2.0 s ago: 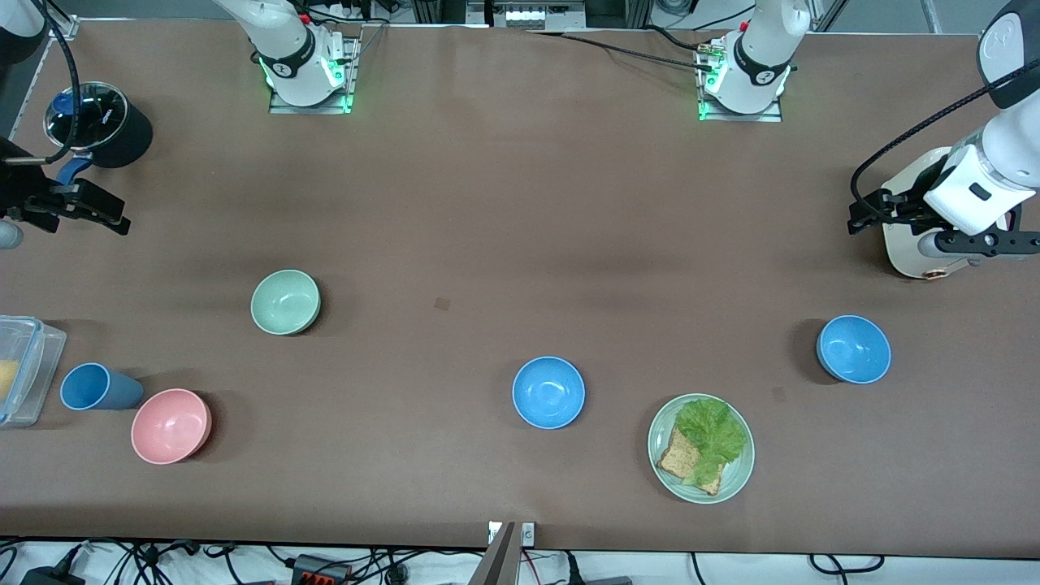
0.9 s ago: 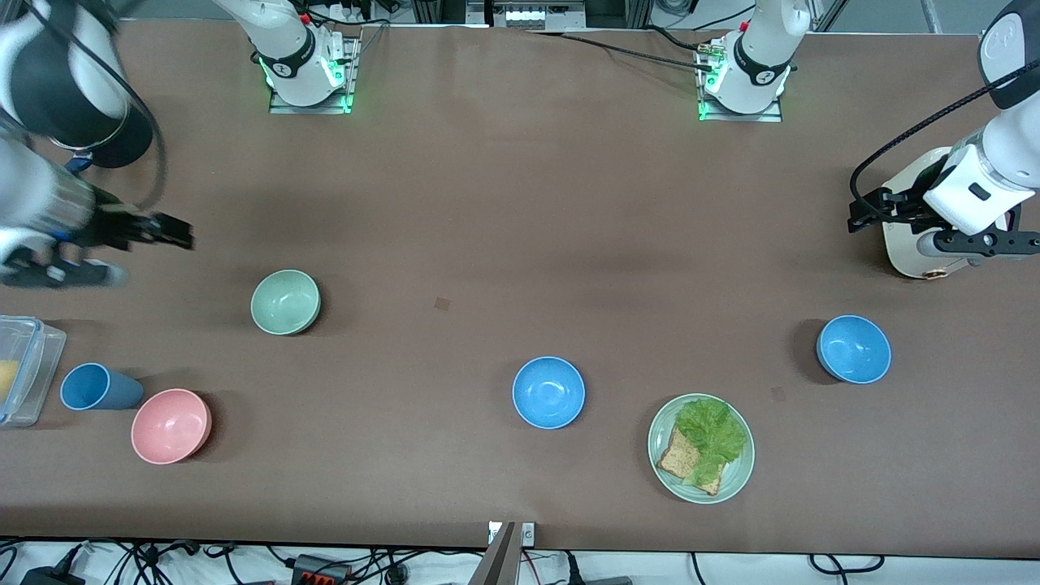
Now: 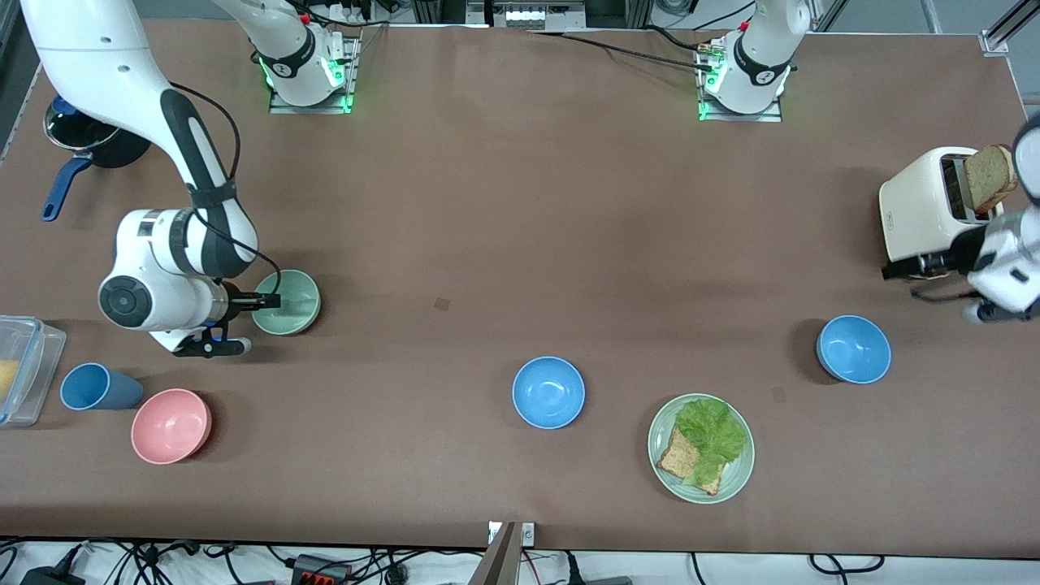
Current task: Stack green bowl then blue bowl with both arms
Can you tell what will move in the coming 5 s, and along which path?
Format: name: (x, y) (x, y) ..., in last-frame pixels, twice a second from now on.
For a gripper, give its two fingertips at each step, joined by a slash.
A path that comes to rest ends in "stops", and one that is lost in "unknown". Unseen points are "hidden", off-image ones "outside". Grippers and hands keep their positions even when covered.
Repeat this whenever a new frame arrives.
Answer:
green bowl: (286, 302) (288, 302) (356, 310) (440, 283) (503, 262) (502, 262) (502, 262) (502, 262) (502, 262) (502, 262) hidden
blue bowl: (853, 349) (853, 349) (853, 349) (853, 349) (849, 347) (831, 335) (774, 310) (659, 289) (569, 286) (529, 269) (505, 262)
robot's left gripper: (886, 275)/(936, 268) (868, 333)/(912, 326) (853, 342)/(896, 342) (863, 344)/(903, 345) (870, 345)/(885, 346) (861, 340)/(863, 341) (813, 316)/(815, 317) (691, 283)/(694, 283) (589, 273)/(591, 272) (558, 256)/(560, 255) (528, 245)/(529, 244)
robot's right gripper: (231, 302)/(272, 301) (254, 307)/(263, 307) (321, 316)/(323, 316) (453, 274)/(455, 274) (469, 264)/(472, 264) (454, 269)/(482, 268) (315, 285)/(369, 293) (182, 295)/(239, 308) (39, 279)/(103, 287) (17, 265)/(84, 271) (26, 237)/(92, 243)

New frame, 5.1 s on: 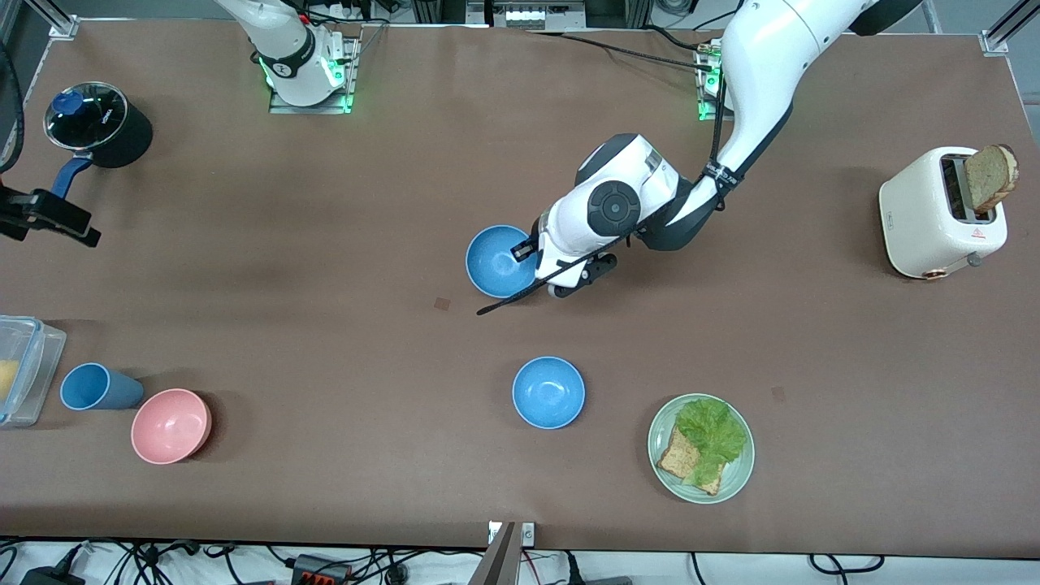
robot's left gripper: (527, 245)/(529, 244) (528, 244)/(529, 243) (527, 243)/(529, 242) (523, 244)/(531, 239) (548, 259)/(569, 243) (605, 280)/(648, 261) (714, 295)/(762, 286) (799, 280)/(850, 277) (854, 220)/(914, 213) (831, 221)/(891, 215) (825, 213)/(890, 209)
robot's right gripper: (28, 234)/(94, 241) (48, 217)/(112, 222) (51, 217)/(116, 218) (53, 218)/(118, 219) (48, 224)/(114, 225) (48, 223)/(113, 224) (52, 219)/(117, 220) (54, 211)/(118, 212) stops

